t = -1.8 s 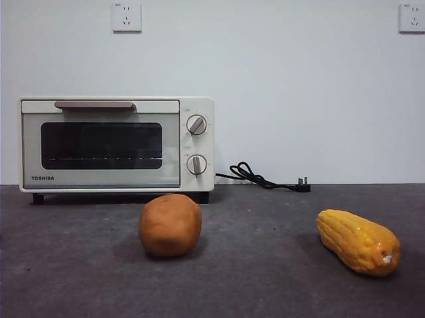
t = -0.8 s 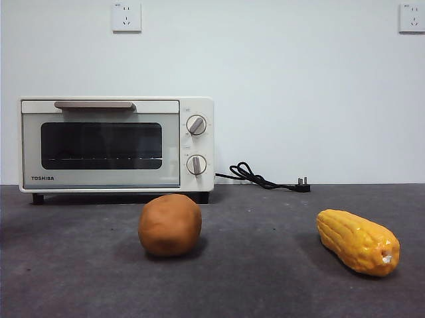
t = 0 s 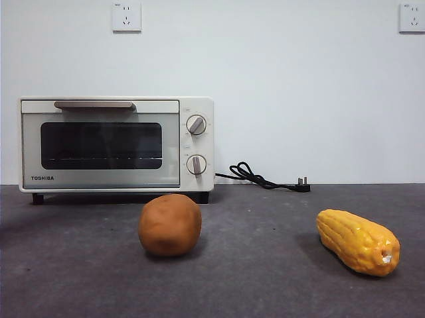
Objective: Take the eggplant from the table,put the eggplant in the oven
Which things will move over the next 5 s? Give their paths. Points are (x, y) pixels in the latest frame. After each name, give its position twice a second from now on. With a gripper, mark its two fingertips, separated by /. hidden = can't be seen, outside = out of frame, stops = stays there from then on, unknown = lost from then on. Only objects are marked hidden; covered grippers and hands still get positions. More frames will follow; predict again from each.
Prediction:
oven door with glass window: (100, 144) (100, 144) (100, 144) (100, 144) (100, 144) (100, 144) (100, 144) (100, 144) (96, 145) (89, 152) (79, 185)
left gripper: outside outside outside outside (68, 59)/(71, 60) (75, 78)/(77, 78) (80, 96)/(82, 96) (79, 100)/(82, 100) (80, 106)/(83, 106) (81, 129)/(84, 129) (73, 132)/(77, 132)

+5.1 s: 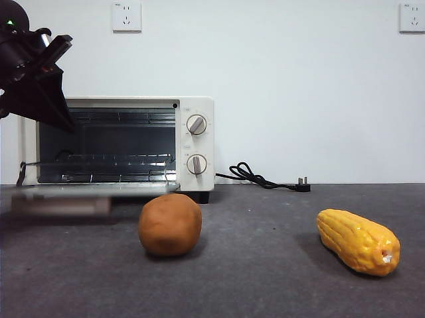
right gripper: outside outside outside (0, 23)/(36, 83) (0, 99)/(15, 149) (0, 171)/(0, 211) (0, 202)/(0, 236) (0, 222)/(0, 252) (0, 231)/(0, 255) (0, 232)/(0, 252) (0, 162)/(0, 184)

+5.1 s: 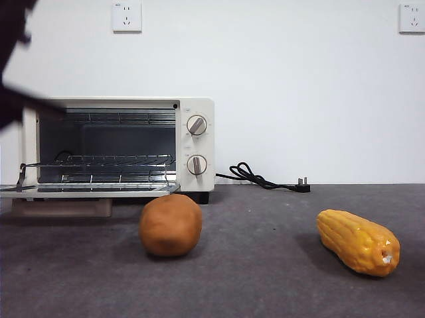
purple eggplant: hidden (3, 118) (86, 113) (109, 112) (109, 149) (130, 143) (139, 141) (119, 149) (115, 153) stops
right gripper: (0, 129)/(0, 152) (2, 106)/(12, 114) (77, 99)/(102, 115) (101, 99)/(122, 115) (101, 137)/(120, 152) (120, 134)/(136, 148) (128, 133)/(143, 147) (122, 131)/(146, 151) (119, 132)/(146, 153) (122, 107)/(152, 128) (136, 11)/(167, 36)

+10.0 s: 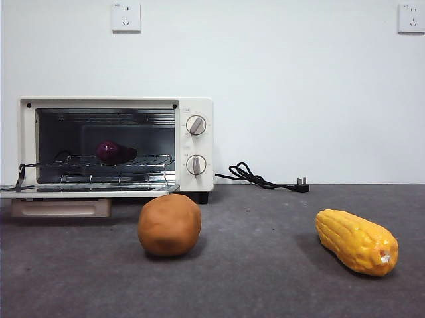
purple eggplant: (116, 153) (116, 153) (117, 150) (122, 147) (126, 148) stops
oven door with glass window: (76, 195) (76, 195) (78, 185) (86, 160) (99, 146) stops
left gripper: outside outside outside (9, 146)/(11, 148) (26, 112)/(28, 115) (33, 95)/(35, 97) (22, 75)/(23, 77) outside outside outside outside

